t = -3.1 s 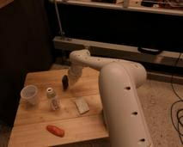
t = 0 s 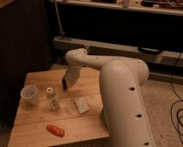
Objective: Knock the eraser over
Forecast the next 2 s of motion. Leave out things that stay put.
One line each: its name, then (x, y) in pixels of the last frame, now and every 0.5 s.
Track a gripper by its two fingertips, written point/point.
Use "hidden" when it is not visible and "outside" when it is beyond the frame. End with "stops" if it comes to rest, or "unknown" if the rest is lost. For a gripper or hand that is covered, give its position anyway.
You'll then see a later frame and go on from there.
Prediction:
robot's right gripper: (68, 86)/(70, 86) (68, 87)/(70, 86) (68, 87)/(70, 87) (67, 86)/(68, 86) (62, 84)/(63, 83)

